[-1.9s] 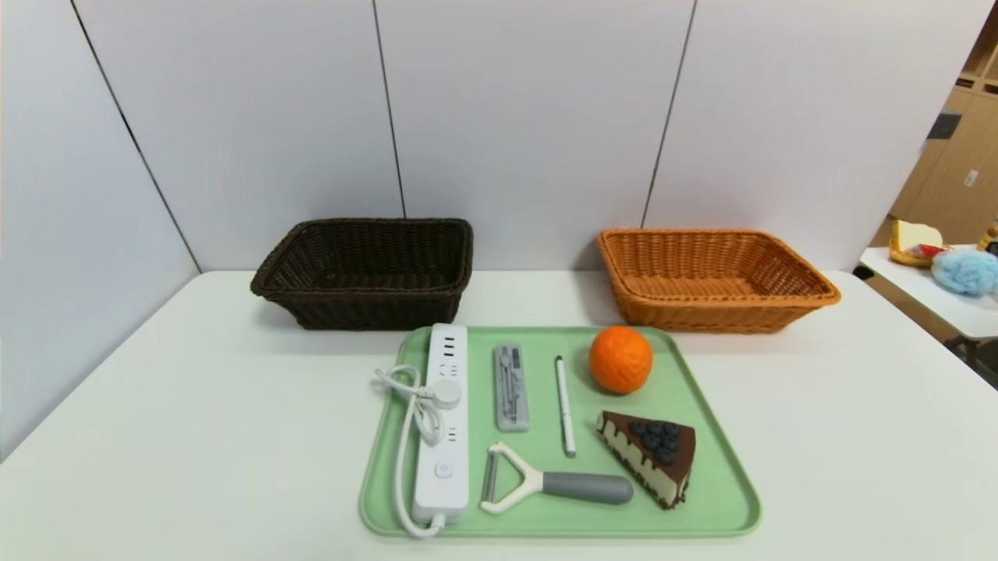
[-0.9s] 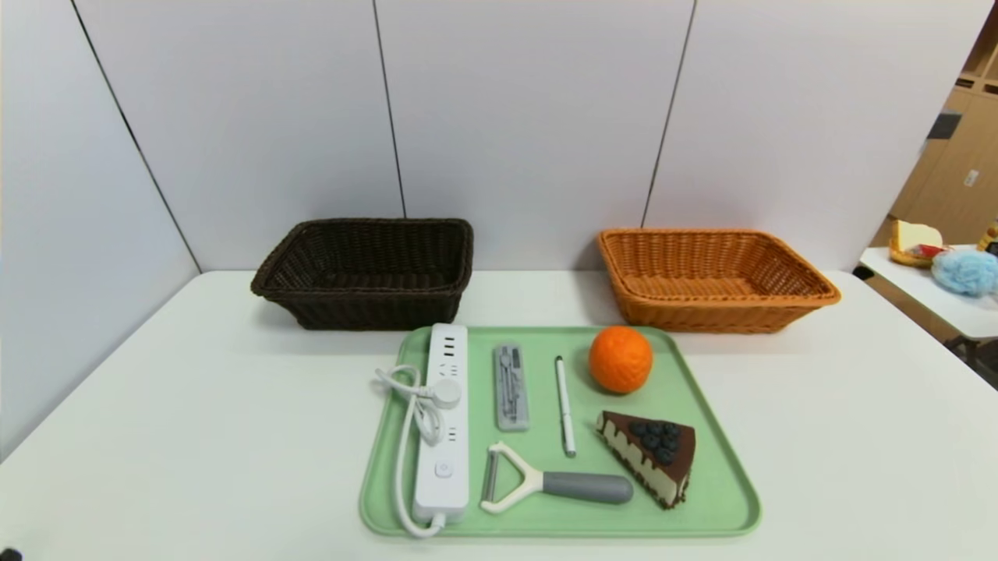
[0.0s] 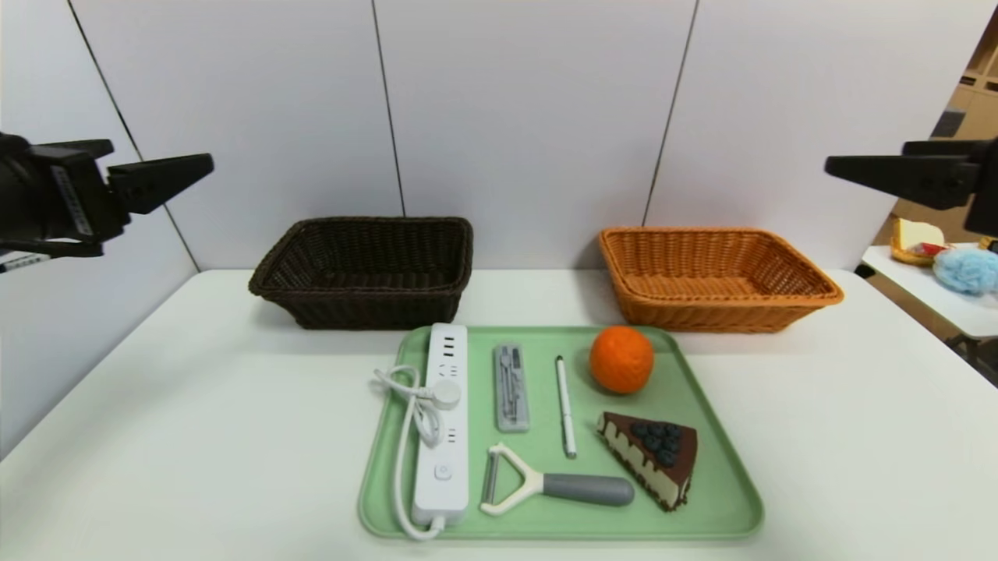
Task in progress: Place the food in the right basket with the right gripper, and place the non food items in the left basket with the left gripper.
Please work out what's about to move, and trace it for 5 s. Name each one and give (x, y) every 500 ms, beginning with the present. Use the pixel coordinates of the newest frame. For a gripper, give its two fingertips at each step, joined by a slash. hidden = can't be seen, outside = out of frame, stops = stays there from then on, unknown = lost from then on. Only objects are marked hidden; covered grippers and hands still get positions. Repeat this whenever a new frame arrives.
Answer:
chocolate cake slice: (649, 455) (649, 455) (649, 455) (649, 455) (649, 455) (649, 455) (653, 451) (656, 439) (669, 260) (753, 190) (756, 228)
robot's left gripper: (94, 152)/(192, 164) (155, 177)/(243, 189) (161, 188)/(248, 205) (161, 196)/(248, 214) (163, 207)/(250, 225) (162, 209)/(249, 228) (162, 216)/(249, 235) (162, 221)/(248, 240) stops
robot's right gripper: (854, 166)/(929, 149) (736, 297)/(794, 272) (717, 434)/(763, 383) (690, 461)/(728, 404) (672, 478)/(692, 405) (663, 490)/(682, 418) (662, 489)/(677, 433) (673, 463)/(681, 428) (672, 267)/(688, 240) (772, 193)/(799, 185) (752, 249)/(777, 243)

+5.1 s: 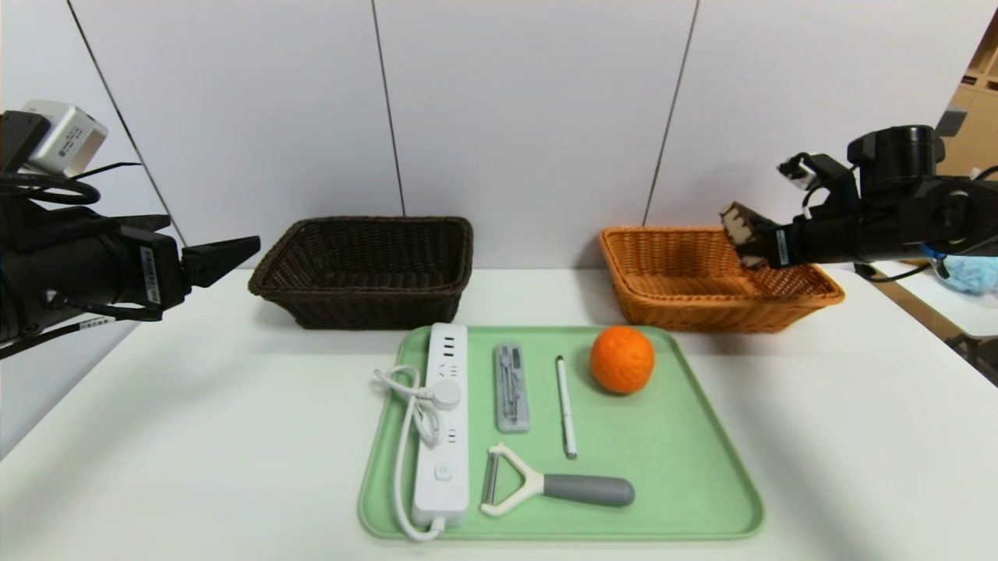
chocolate cake slice: (753, 235) (756, 255) (753, 262) (753, 259) (751, 270) (748, 281) hidden hidden hidden hidden hidden
robot's left gripper: (161, 227)/(247, 245) (160, 227)/(247, 245) (159, 226)/(246, 244) (157, 225)/(244, 243) (153, 223)/(242, 242) (149, 223)/(238, 242) (147, 225)/(237, 244) (148, 225)/(238, 243) (149, 229)/(238, 248) (148, 237)/(237, 256) (142, 234)/(232, 254)
robot's right gripper: (751, 252)/(777, 246) (752, 270)/(778, 264) (752, 276)/(778, 271) (752, 274)/(779, 268) (745, 277)/(791, 267) (709, 233)/(764, 218) (607, 226)/(668, 208) (619, 313)/(686, 292) (614, 364)/(680, 344) (596, 377)/(659, 361) (596, 374)/(647, 363)

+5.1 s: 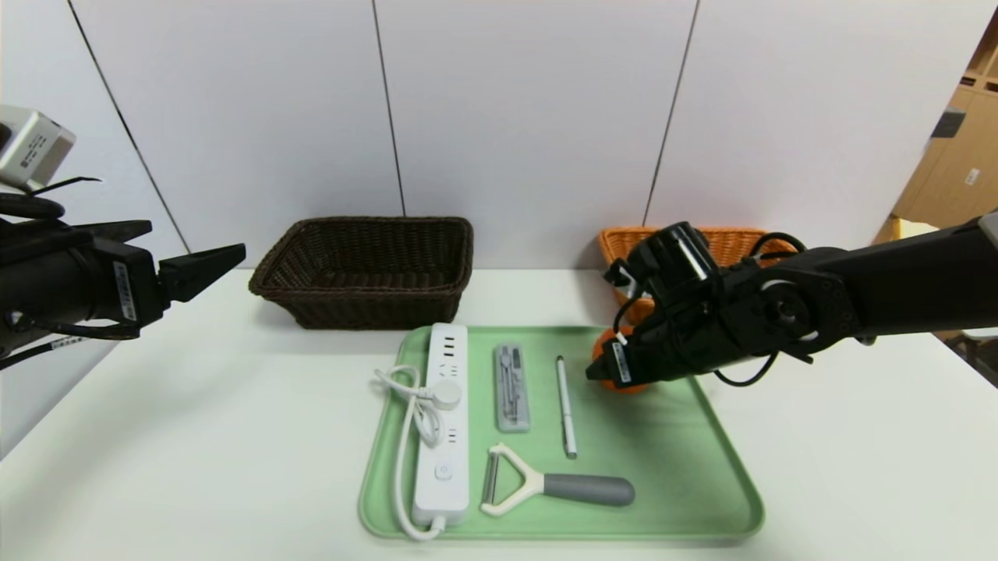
orange fruit: (624, 360) (622, 325) (686, 223) (707, 207) (697, 250) (689, 269) (685, 275) (685, 278) (686, 279) hidden hidden
robot's left gripper: (140, 233)/(231, 253) (139, 238)/(230, 258) (135, 245)/(227, 265) (126, 242)/(220, 263) (123, 247)/(217, 268) (123, 247)/(217, 267) (123, 247)/(217, 268) (124, 248)/(218, 268) (126, 249)/(219, 269) (127, 255)/(220, 275) (128, 260)/(221, 281)
robot's right gripper: (601, 376)/(645, 366) (595, 335)/(639, 323) (669, 172)/(717, 161) (680, 241)/(722, 233) (676, 273)/(715, 265) (668, 287)/(706, 279) (662, 281)/(710, 272) (661, 260)/(717, 250) (595, 188)/(665, 178) (558, 292)/(629, 265) (544, 393)/(612, 361)

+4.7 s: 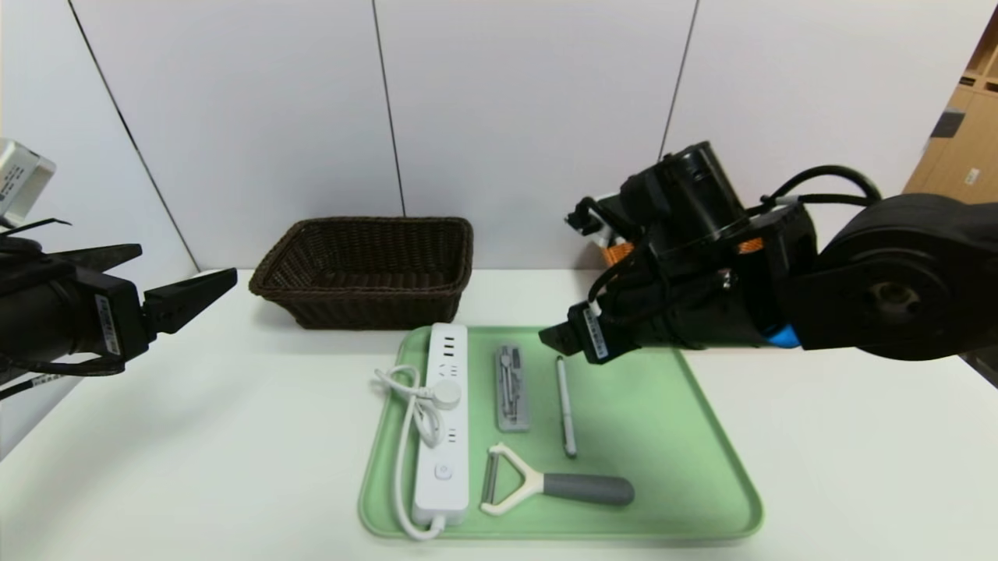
white pen: (564, 405) (564, 405) (564, 405) (564, 405) (574, 402) (529, 341) (476, 270) (425, 206) (420, 235) hidden hidden
robot's left gripper: (128, 259)/(221, 279) (131, 267)/(223, 287) (131, 276)/(223, 296) (132, 275)/(223, 295) (132, 275)/(224, 295) (132, 277)/(224, 297) (131, 279)/(223, 301) (129, 283)/(221, 305) stops
robot's right gripper: (550, 344)/(619, 311) (548, 414)/(614, 382) (548, 424)/(608, 398) (572, 418)/(591, 410) (580, 404)/(582, 403) (531, 243)/(533, 242) (467, 161)/(469, 160) (435, 215)/(436, 214) (424, 241)/(426, 240) (421, 246)/(423, 245) (398, 222)/(436, 202)

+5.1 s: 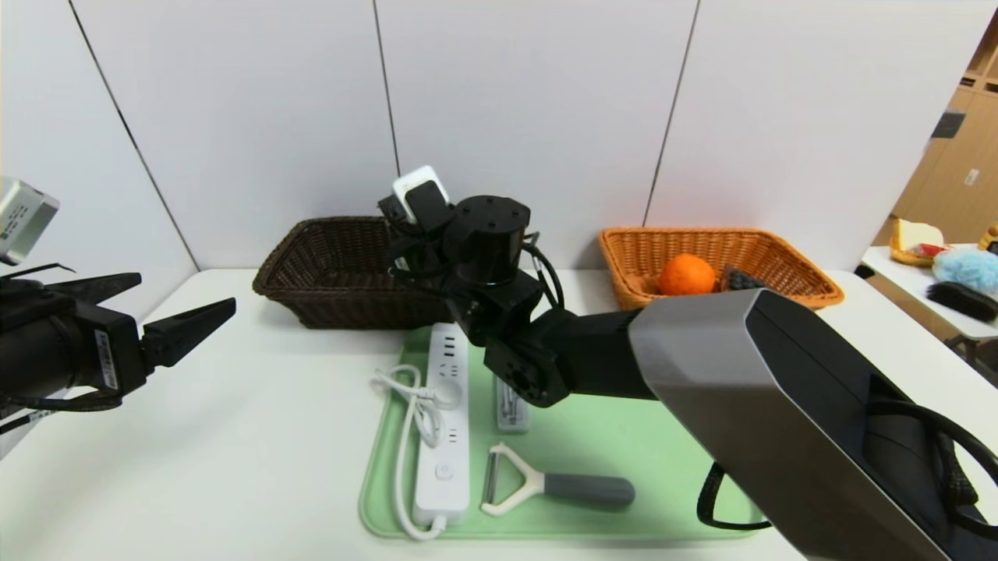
white power strip: (437, 425) (437, 425) (437, 425) (437, 425) (437, 425) (437, 425) (437, 425) (437, 425) (445, 417) (459, 412) (497, 402)
robot's left gripper: (128, 287)/(220, 308) (120, 276)/(214, 297) (138, 262)/(229, 280) (240, 293)/(316, 317) (323, 346)/(390, 383) (365, 310)/(381, 389) (391, 337)/(395, 422) (406, 350)/(409, 427) (409, 371)/(410, 403) (417, 378)/(417, 384) (443, 393)/(443, 399)
robot's right gripper: (396, 222)/(438, 200) (485, 151)/(544, 124) (746, 126)/(837, 103) (860, 286)/(970, 271) (912, 331)/outside (923, 327)/outside (921, 324)/outside (924, 306)/outside (917, 301)/outside (912, 308)/outside (899, 310)/outside

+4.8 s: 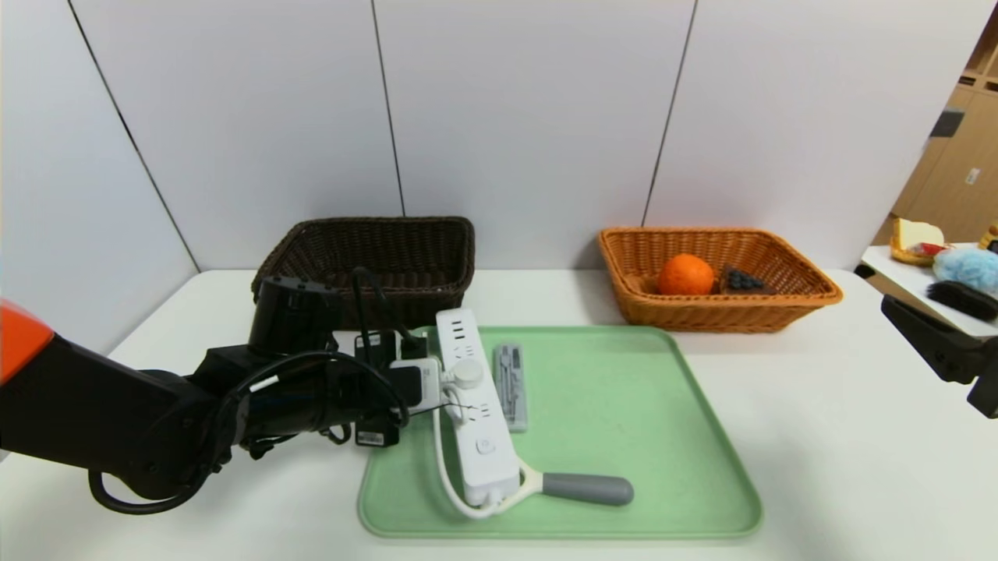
white power strip: (471, 410) (537, 390) (511, 305) (384, 198) (346, 231) (359, 224) (371, 218) (378, 231) (380, 235) (380, 253) (379, 270)
robot's left gripper: (434, 381)/(434, 386) (484, 412)/(484, 420) (492, 229)/(495, 236) (328, 245)/(333, 246) (321, 273)/(327, 275) (338, 249)/(342, 252) (345, 239)/(349, 242) (352, 252)/(356, 255) (353, 254)/(357, 257) (350, 249)/(354, 253) (335, 237)/(369, 262)
robot's right gripper: (906, 310)/outside (888, 313)/outside (884, 320)/(996, 302) (878, 336)/(989, 317) (874, 353)/(983, 333) stops

